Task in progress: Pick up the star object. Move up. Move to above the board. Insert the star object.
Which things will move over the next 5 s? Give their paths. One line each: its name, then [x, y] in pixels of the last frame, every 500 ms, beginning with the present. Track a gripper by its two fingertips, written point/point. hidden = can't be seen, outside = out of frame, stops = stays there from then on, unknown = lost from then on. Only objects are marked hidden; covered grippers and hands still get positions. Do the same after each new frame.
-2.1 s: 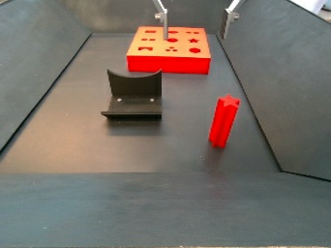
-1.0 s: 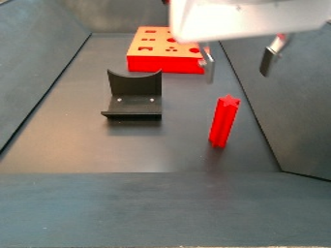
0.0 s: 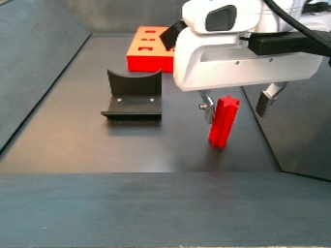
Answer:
red star-shaped peg: [224, 122] [225, 122] [227, 123] [228, 119] [230, 106] [232, 85] [231, 56] [231, 26] [231, 8] hidden hidden
gripper: [212, 120]/[257, 114] [213, 128]/[240, 124] [217, 130]/[237, 127] [220, 128]/[240, 125] [222, 115]/[243, 112] [222, 93]/[245, 90] [219, 66]/[246, 64] [221, 22]/[253, 20] outside outside outside

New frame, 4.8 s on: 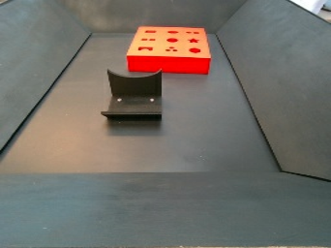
red star-shaped peg: hidden hidden hidden hidden hidden hidden hidden [193, 13] [193, 18] [193, 23] [194, 23]
gripper: outside outside outside outside outside outside outside [187, 11]/[200, 10] [186, 19]/[199, 17] [187, 25]/[200, 23] [188, 24]/[201, 22]

